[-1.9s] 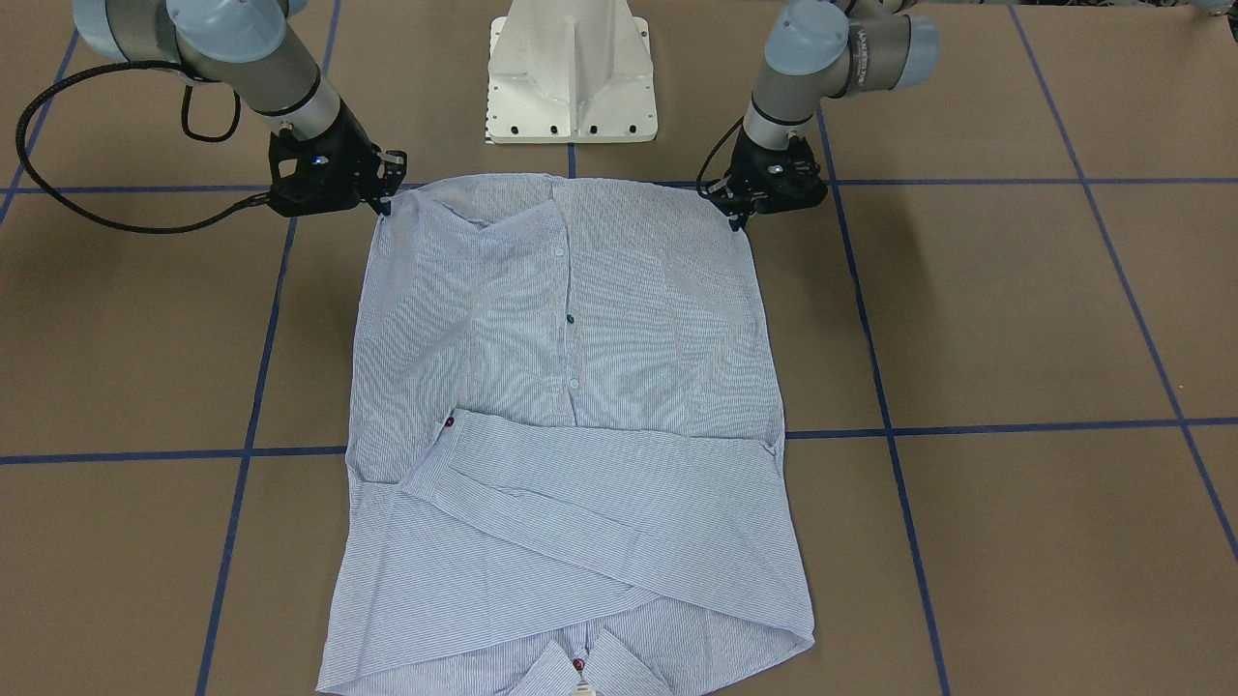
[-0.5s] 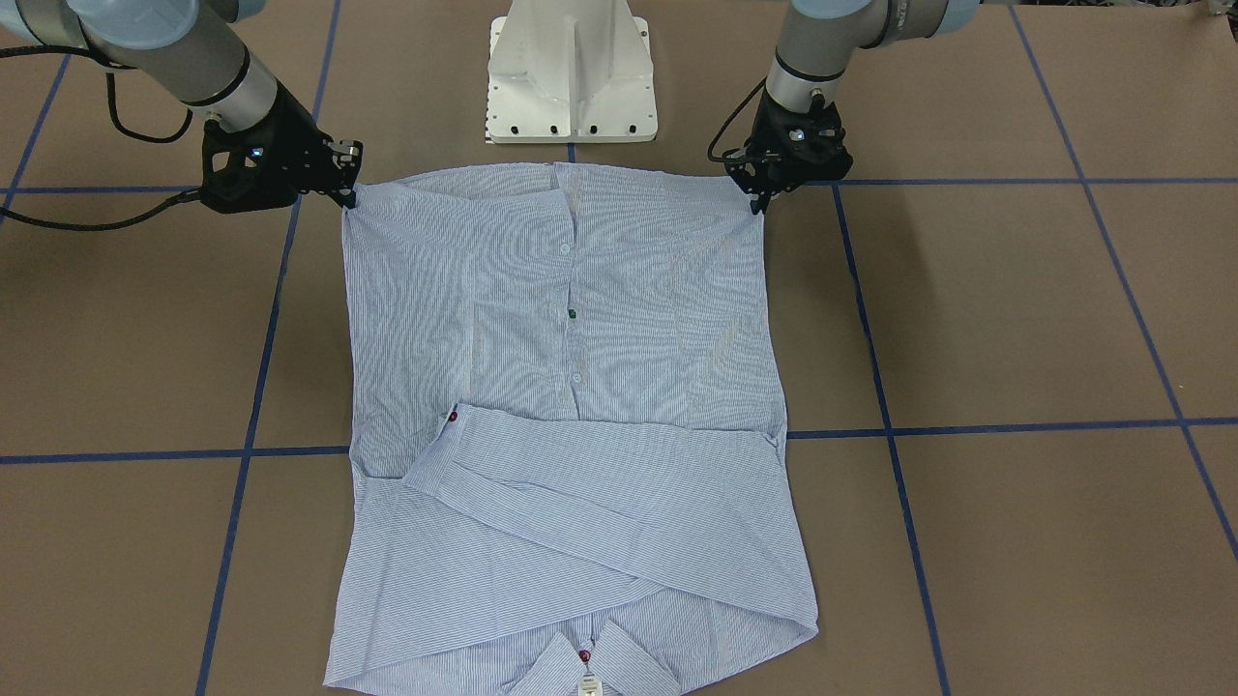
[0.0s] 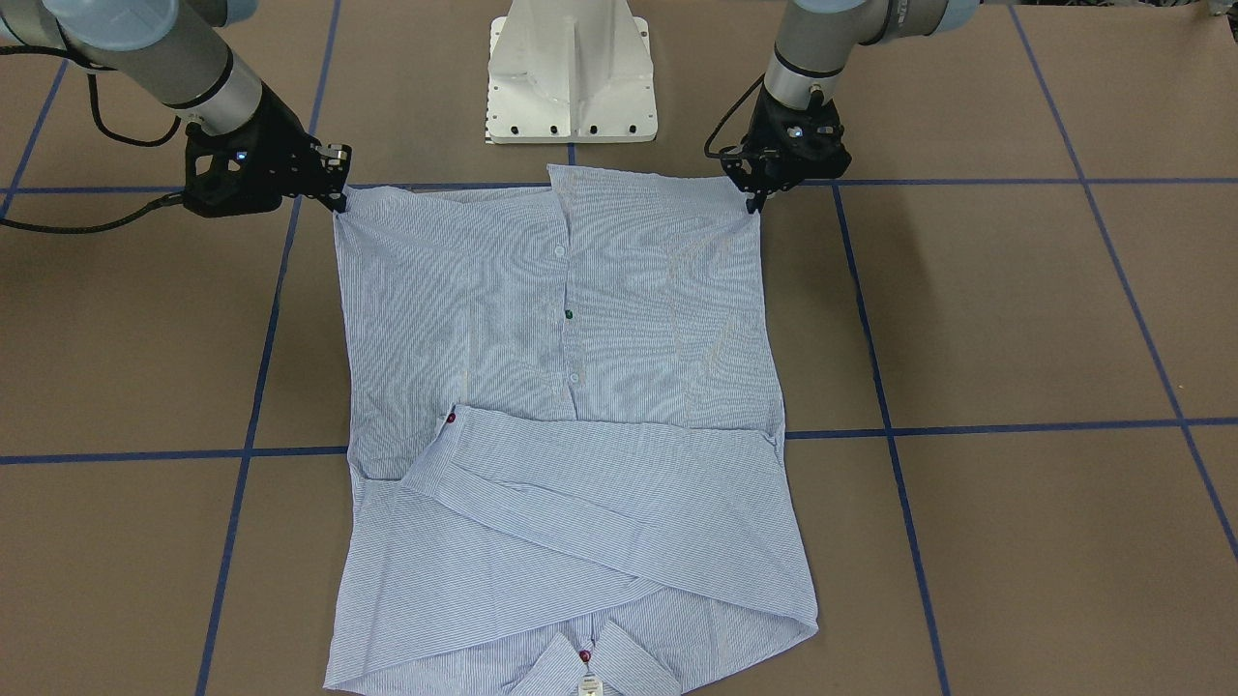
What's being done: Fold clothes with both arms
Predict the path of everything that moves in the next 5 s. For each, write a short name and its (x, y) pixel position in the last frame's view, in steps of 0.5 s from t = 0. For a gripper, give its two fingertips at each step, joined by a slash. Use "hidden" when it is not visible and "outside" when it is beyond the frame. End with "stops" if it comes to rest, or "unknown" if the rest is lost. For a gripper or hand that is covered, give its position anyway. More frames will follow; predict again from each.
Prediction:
light blue striped shirt: (567, 443) (560, 418) (552, 390) (540, 325) (530, 273) (534, 288) (537, 303) (540, 323) (542, 346) (544, 358) (544, 360)
robot's left gripper: (751, 212)/(751, 212) (734, 177)/(734, 177) (722, 124)/(721, 124) (706, 69)/(706, 69) (685, 7)/(685, 7) (683, 10)/(683, 10) (692, 85)/(692, 84) (723, 168)/(723, 168) (730, 238)/(730, 238) (747, 304)/(746, 304) (755, 337)/(755, 337)
robot's right gripper: (343, 206)/(343, 206) (337, 188)/(337, 188) (318, 137)/(318, 137) (300, 77)/(299, 77) (292, 30)/(291, 31) (279, 80)/(279, 80) (271, 156)/(270, 156) (295, 244)/(295, 244) (317, 335)/(317, 335) (319, 385)/(319, 385) (325, 393)/(325, 393)

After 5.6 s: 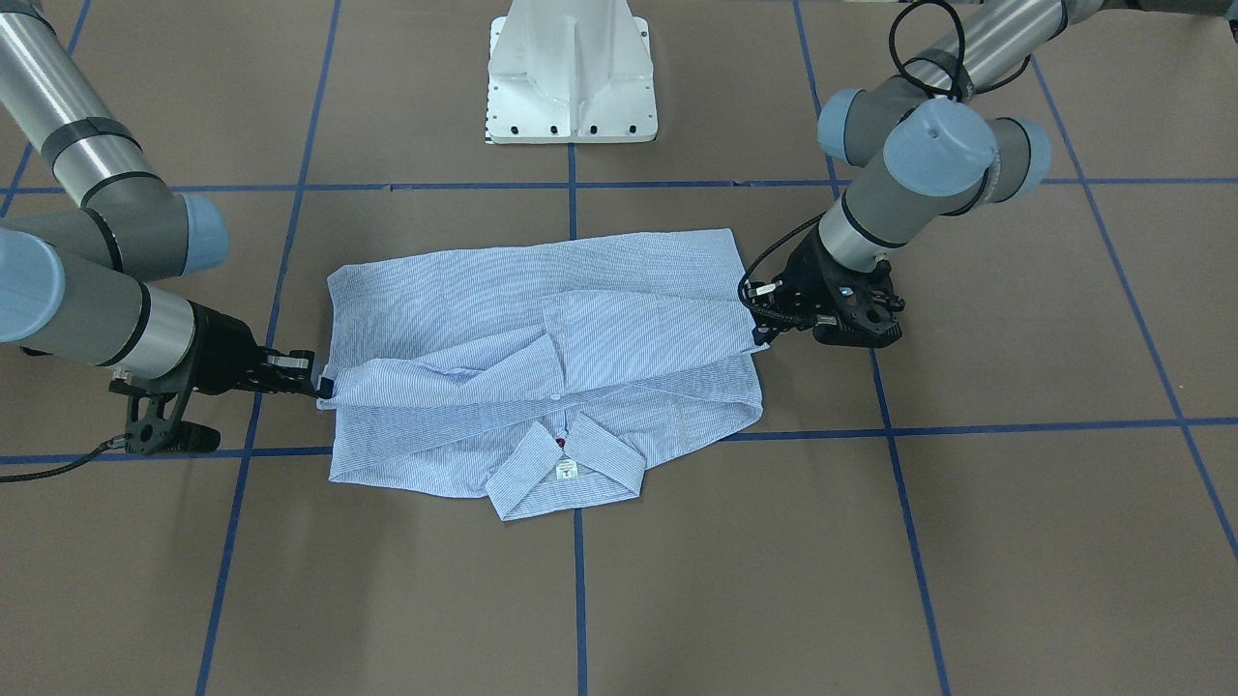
light blue striped shirt: (544, 362) (544, 362) (544, 362) (544, 362) (542, 360) (530, 353) (518, 345) (478, 297) (445, 259) (429, 242) (424, 236)
robot's left gripper: (756, 342)/(756, 342) (787, 350)/(752, 348) (825, 340)/(762, 336) (821, 328)/(757, 323) (821, 325)/(756, 320) (821, 325)/(756, 320) (822, 326)/(757, 321) (819, 324)/(754, 318) (818, 322)/(752, 315) (804, 309)/(738, 299) (732, 239)/(671, 228)
robot's right gripper: (331, 391)/(330, 391) (333, 383)/(295, 386) (308, 308)/(253, 316) (361, 286)/(305, 296) (372, 280)/(319, 290) (359, 286)/(347, 289) (344, 254)/(344, 254) (329, 164)/(328, 164) (297, 77)/(297, 77) (304, 75)/(280, 86) (304, 116)/(257, 146)

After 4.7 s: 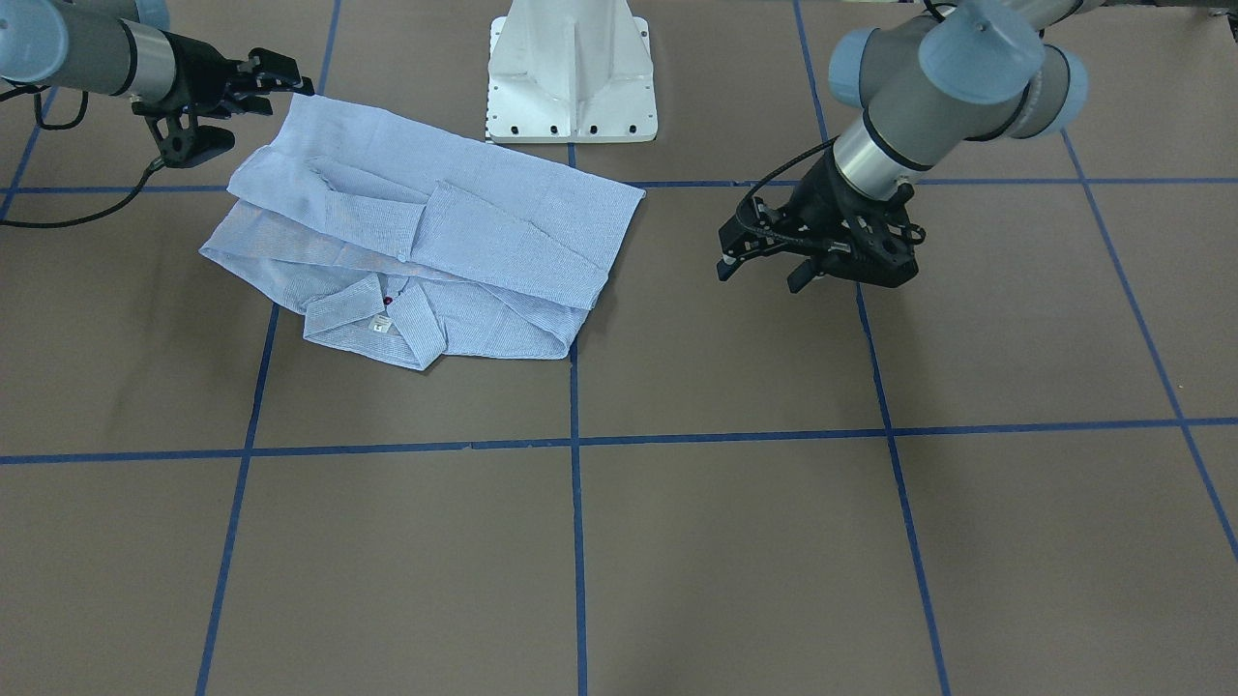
light blue striped shirt: (424, 236) (424, 236) (424, 236) (424, 236) (424, 236) (424, 236) (424, 236) (423, 236) (421, 237) (430, 249) (480, 304)
robot's left gripper: (786, 289)/(721, 277) (702, 213)/(643, 206) (661, 168)/(610, 173) (657, 176)/(611, 184) (648, 180)/(605, 188) (645, 189)/(606, 197) (646, 192)/(607, 200) (640, 195)/(612, 201) (624, 195)/(624, 195) (652, 244)/(651, 244) (680, 352)/(679, 353)
robot's right gripper: (312, 89)/(274, 108) (289, 125)/(243, 159) (256, 138)/(209, 176) (254, 141)/(206, 179) (253, 143)/(206, 180) (252, 144)/(205, 181) (252, 144)/(205, 181) (251, 145)/(204, 181) (247, 146)/(199, 182) (233, 152)/(186, 187) (227, 165)/(178, 199)

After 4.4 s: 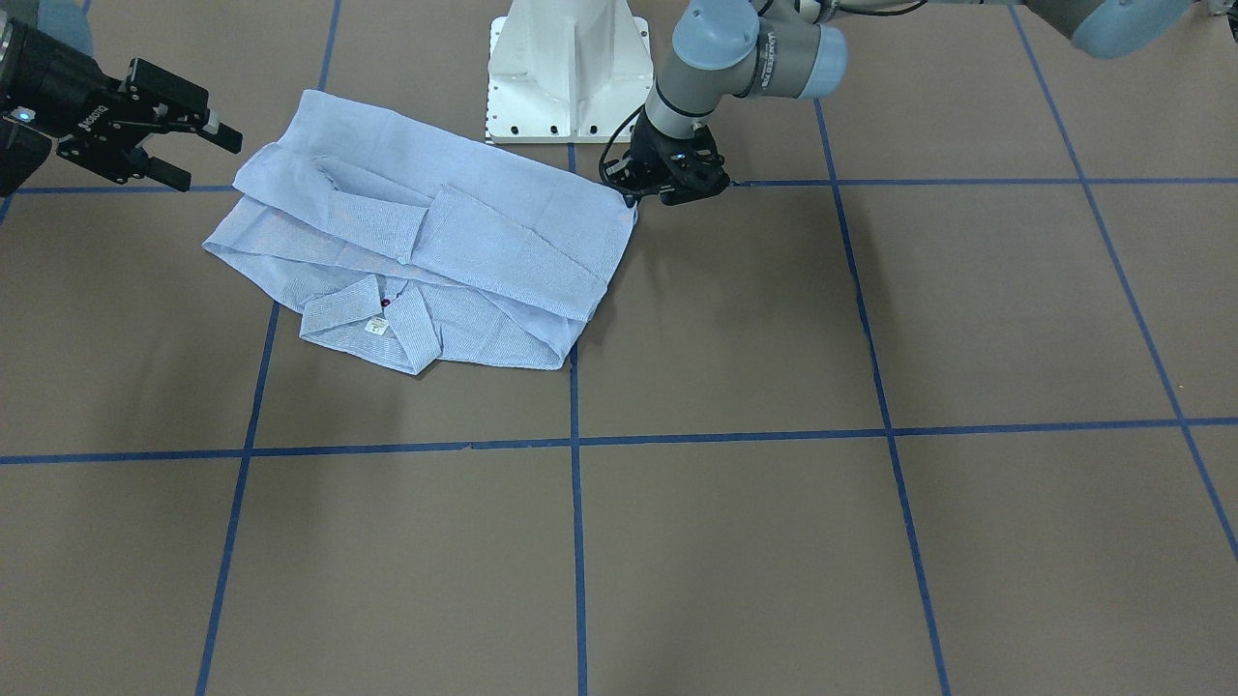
light blue striped shirt: (420, 238) (470, 293) (517, 346) (525, 365) (533, 385) stops
robot's left gripper: (643, 228)/(642, 228) (677, 328)/(677, 328) (671, 457)/(670, 457) (640, 530)/(639, 531) (645, 541)/(643, 542) (701, 530)/(644, 544) (806, 456)/(747, 461) (853, 396)/(795, 397) (874, 371)/(818, 372) stops
robot's right gripper: (236, 150)/(188, 185) (228, 162)/(180, 197) (224, 170)/(174, 204) (219, 171)/(170, 205) (217, 173)/(167, 206) (220, 195)/(168, 225) (291, 237)/(230, 259) (422, 267)/(347, 278) (523, 315)/(446, 321) (581, 356)/(511, 365) (588, 345)/(531, 355)

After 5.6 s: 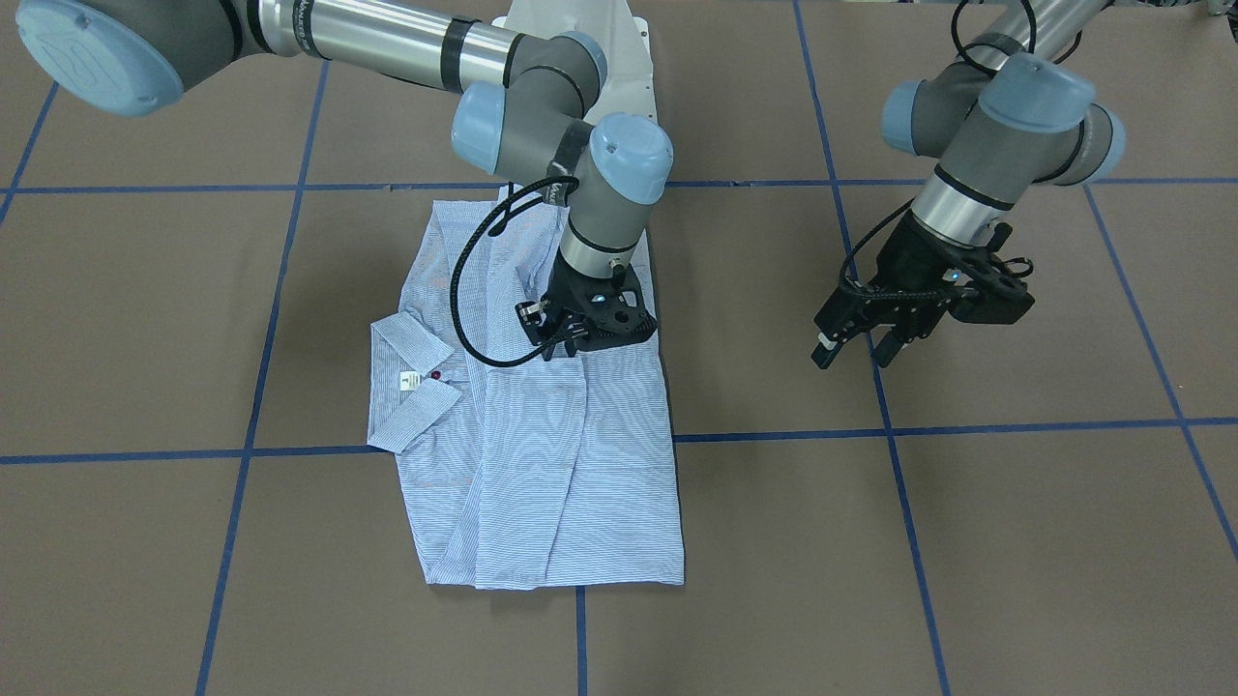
robot's left gripper: (874, 366)/(818, 366) (874, 366)/(818, 367) (871, 367)/(815, 367) (868, 367)/(812, 367) (867, 367)/(811, 368) (860, 367)/(804, 368) (846, 367)/(791, 367) (843, 365)/(787, 364) (833, 365)/(776, 362) (825, 364)/(767, 360) (820, 363)/(762, 359)
robot's right gripper: (569, 352)/(547, 356) (580, 354)/(549, 360) (581, 354)/(543, 361) (559, 360)/(559, 360) (527, 359)/(527, 359) (434, 355)/(434, 355) (382, 368)/(370, 370) (416, 366)/(351, 378) (439, 367)/(367, 384) (433, 364)/(362, 380) (401, 372)/(329, 387)

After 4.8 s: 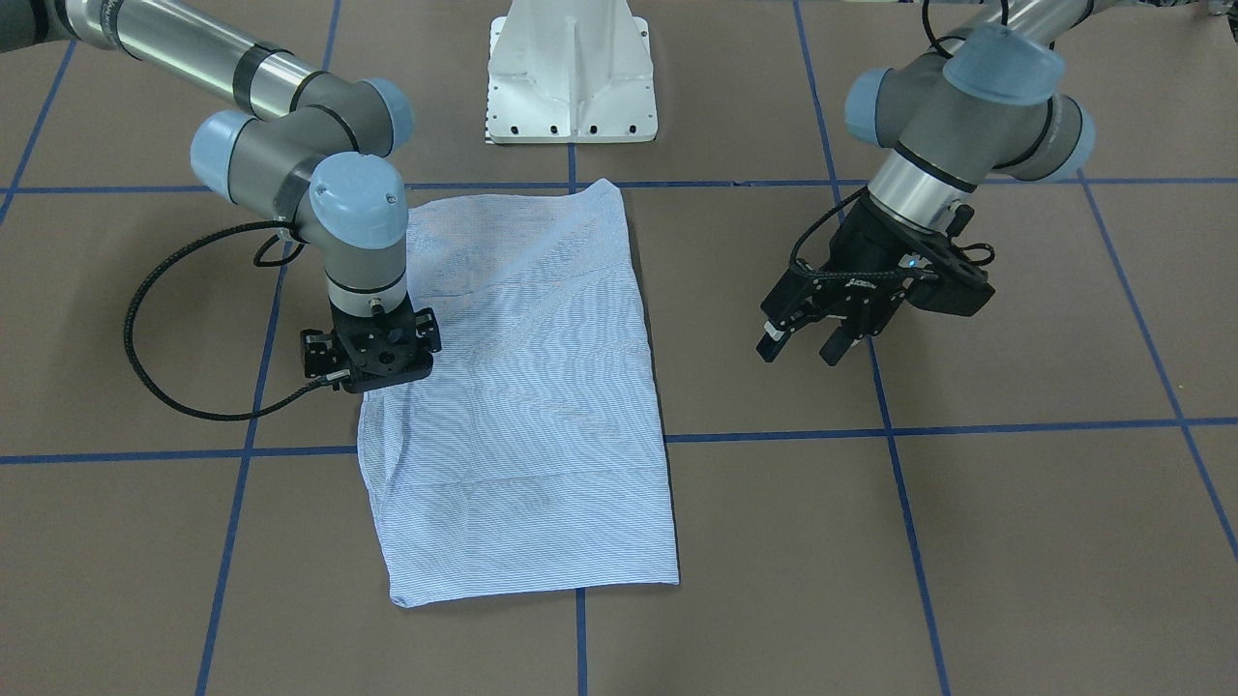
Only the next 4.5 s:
robot's left gripper: (822, 364)/(764, 359) (818, 363)/(759, 358) (817, 363)/(759, 358) (774, 330)/(717, 322) (679, 251)/(627, 243) (648, 222)/(597, 217) (631, 203)/(584, 200) (625, 204)/(588, 201) (619, 207)/(595, 206) (619, 208)/(597, 207)
robot's right gripper: (414, 368)/(342, 384) (375, 379)/(301, 395) (353, 368)/(277, 385) (375, 324)/(299, 344) (402, 278)/(325, 295) (415, 264)/(339, 280) stops

